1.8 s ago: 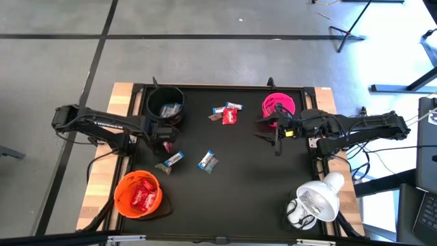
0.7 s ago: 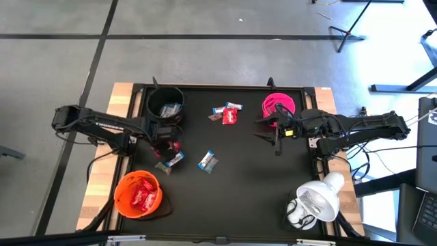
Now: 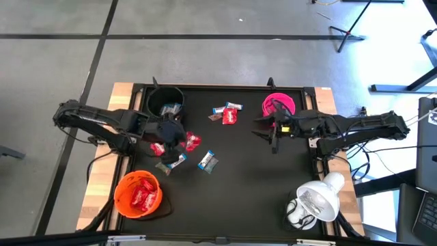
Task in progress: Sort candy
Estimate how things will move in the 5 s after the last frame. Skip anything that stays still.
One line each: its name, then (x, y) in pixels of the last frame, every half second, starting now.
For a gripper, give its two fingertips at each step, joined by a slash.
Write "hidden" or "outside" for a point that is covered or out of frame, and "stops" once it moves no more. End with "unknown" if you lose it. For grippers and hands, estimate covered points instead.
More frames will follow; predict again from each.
red candy packet: (191, 141) (173, 153) (155, 165) (139, 177) (139, 180) (142, 187) stops
left gripper: (186, 144)/(186, 140) (168, 155)/(169, 152) (150, 166)/(152, 163) (134, 178)/(138, 176) (133, 182)/(137, 180) (131, 189)/(146, 180) (149, 169)/(160, 155) (158, 156)/(164, 141) (159, 152)/(163, 139) (160, 151)/(163, 140) (161, 148)/(163, 143)
right gripper: (253, 120)/(251, 132) (250, 123)/(248, 135) (247, 126)/(245, 138) (244, 126)/(242, 137) (242, 128)/(242, 141) stops

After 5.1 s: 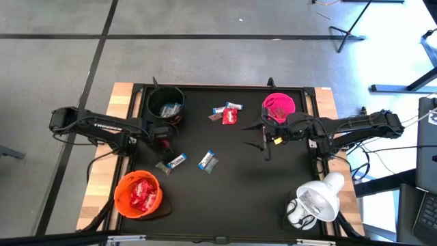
red candy packet: (163, 145) (166, 138) (153, 150) (145, 181) (142, 188) stops
left gripper: (161, 148)/(163, 144) (163, 139)/(163, 136) (149, 149)/(151, 146) (141, 180)/(144, 178) (135, 188)/(142, 185) (133, 189)/(150, 179) (152, 179)/(167, 166) (167, 175)/(177, 160) (165, 174)/(173, 159) (162, 174)/(170, 160) (163, 172)/(168, 163)

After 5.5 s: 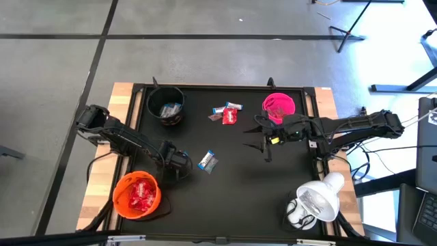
brown candy in clear wrapper: hidden hidden hidden (197, 143) (207, 137) (215, 139) (220, 142) (224, 146) (225, 144) (236, 128) (265, 100)
left gripper: (163, 169)/(166, 165) (171, 165)/(173, 161) (185, 155)/(186, 152) (197, 146)/(198, 142) (207, 140)/(207, 137) (216, 142)/(216, 139) (220, 145)/(220, 142) (224, 147)/(224, 144) (219, 148)/(221, 141) (205, 144)/(207, 134) (195, 146)/(196, 135)
right gripper: (242, 132)/(242, 144) (242, 130)/(242, 143) (241, 129)/(241, 142) (240, 128)/(240, 141) (231, 133)/(231, 144) (223, 135)/(224, 148) (220, 136)/(221, 149) (216, 137)/(218, 151) (225, 141)/(226, 146) (237, 127)/(237, 131) (265, 100)/(264, 104)

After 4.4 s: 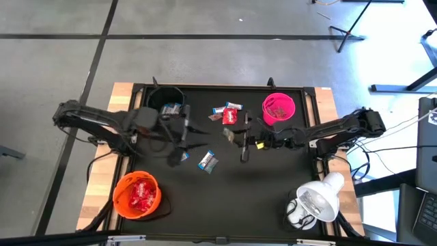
brown candy in clear wrapper: (229, 135) (264, 100) (269, 98) (273, 97) hidden hidden hidden hidden hidden hidden hidden
left gripper: (208, 144)/(210, 134) (194, 146)/(195, 135) (198, 148)/(199, 137) (203, 150)/(203, 139) (204, 151)/(204, 141) (204, 157)/(206, 147) (203, 163)/(207, 153) (203, 163)/(207, 152) (203, 163)/(207, 152) (203, 161)/(206, 150) (204, 161)/(206, 154)
right gripper: (231, 133)/(231, 138) (264, 100)/(264, 104) (269, 98)/(268, 103) (274, 95)/(272, 101) (262, 100)/(260, 107) (252, 106)/(250, 114) (250, 109)/(247, 117) stops

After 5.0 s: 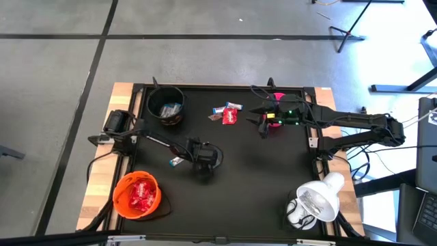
blue and white candy bar: hidden hidden (197, 139) (173, 111) (171, 100) (172, 105) (167, 108) stops
left gripper: (204, 161)/(206, 154) (205, 158)/(206, 154) (196, 141)/(197, 137) (173, 115)/(171, 111) (171, 105)/(171, 101) (171, 109)/(171, 101) (175, 128)/(175, 116) (176, 153)/(180, 141) (176, 168)/(182, 156) (171, 168)/(178, 156) (170, 168)/(176, 156)

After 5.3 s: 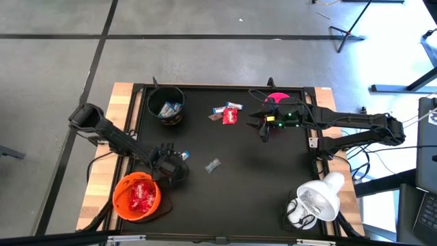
left gripper: (171, 167)/(178, 156) (174, 165)/(179, 155) (176, 163)/(180, 153) (178, 162)/(182, 151) (178, 161)/(182, 150) (179, 158)/(182, 150) (180, 154)/(183, 150) (181, 152)/(183, 149) (181, 145)/(182, 141) (173, 123)/(172, 120) (157, 103)/(155, 100)

